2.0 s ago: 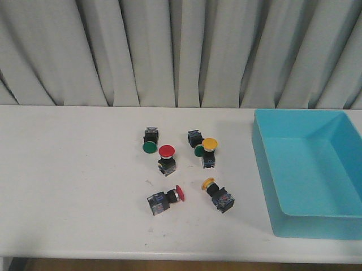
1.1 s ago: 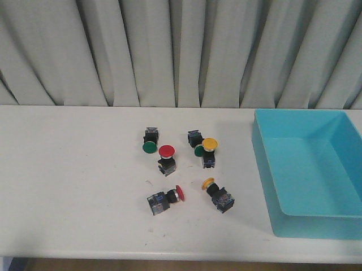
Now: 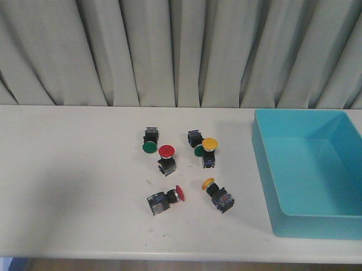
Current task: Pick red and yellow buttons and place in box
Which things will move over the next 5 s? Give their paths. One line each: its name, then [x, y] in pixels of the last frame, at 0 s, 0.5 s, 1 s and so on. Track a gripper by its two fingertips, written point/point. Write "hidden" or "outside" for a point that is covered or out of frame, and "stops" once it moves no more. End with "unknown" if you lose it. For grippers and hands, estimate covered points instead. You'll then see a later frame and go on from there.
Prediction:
red push button: [167, 160] [167, 160] [167, 160] [167, 160] [167, 160] [166, 157] [163, 137] [164, 121] [173, 118] [183, 126] [190, 127]
robot's left gripper: outside outside [80, 68]/[115, 76] [151, 110]/[176, 119] [157, 148]/[179, 155] [160, 155]/[178, 162] [162, 153]/[173, 157] [150, 109]/[165, 111] [168, 119]/[185, 116] [177, 126]/[194, 122] [182, 128]/[199, 123]
robot's right gripper: outside [354, 63]/[360, 62] [316, 72]/[358, 62] [317, 84]/[357, 75] [312, 89]/[350, 81] [311, 88]/[348, 82] [311, 90]/[348, 83] [226, 133]/[252, 109] [181, 154]/[204, 125] [178, 149]/[202, 121] [181, 138]/[195, 122]

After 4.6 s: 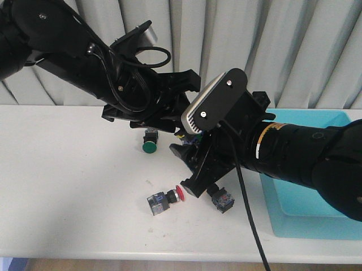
red push button: [186, 128] [191, 127] [196, 126] [203, 124] [241, 118] [305, 111] [304, 142] [289, 158] [285, 169] stops
robot's left gripper: [178, 127]/[195, 122] [183, 127]/[199, 123] [186, 124]/[201, 123] [190, 119]/[213, 120] [158, 79]/[178, 79] [86, 40]/[89, 41] [84, 96]/[84, 96] [90, 98]/[90, 98] [92, 92]/[92, 92] [145, 55]/[152, 59] [203, 89]/[226, 96]
robot's right gripper: [178, 145]/[200, 119] [181, 137]/[195, 121] [181, 138]/[195, 122] [183, 139]/[197, 123] [236, 127]/[251, 116] [298, 114]/[316, 110] [292, 152]/[307, 150] [279, 164]/[293, 163] [277, 157]/[298, 155] [312, 92]/[340, 90] outside

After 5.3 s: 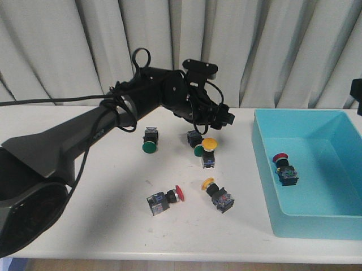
yellow push button: [209, 153] [209, 153] [207, 154] [204, 127] [198, 98] [201, 96] [211, 102] [214, 104] [227, 103] [295, 97] [319, 136]
robot's left gripper: [205, 116]/[226, 122] [204, 135]/[224, 141] [205, 142]/[221, 147] [205, 128]/[218, 131] [195, 55]/[212, 55] [199, 87]/[216, 85] [213, 87]/[230, 83] [213, 92]/[230, 89] [212, 95]/[230, 96] [178, 73]/[193, 80] [127, 68]/[127, 68]
robot's right gripper: [359, 88]/outside [334, 92]/outside [333, 92]/outside [317, 102]/[349, 96] [215, 136]/[236, 116] [203, 125]/[225, 106] [202, 111]/[223, 96] [203, 114]/[217, 103] [206, 117]/[221, 106] [280, 104]/[297, 101] [317, 148]/[333, 147]

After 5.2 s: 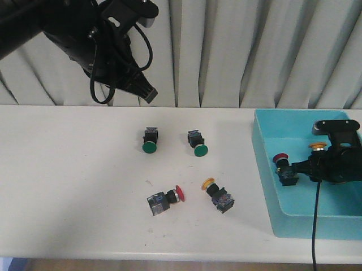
yellow push button: [318, 160] [305, 166] [300, 170] stops
robot's left gripper: [128, 83]/[128, 83] [129, 87]/[129, 87] [133, 90]/[133, 90] [137, 84]/[137, 84] [143, 84]/[143, 84] [143, 84]/[143, 84] [110, 74]/[110, 74] outside outside outside outside
robot's right gripper: [308, 170]/[323, 170] [297, 175]/[310, 175] [305, 137]/[327, 136] outside outside outside stops

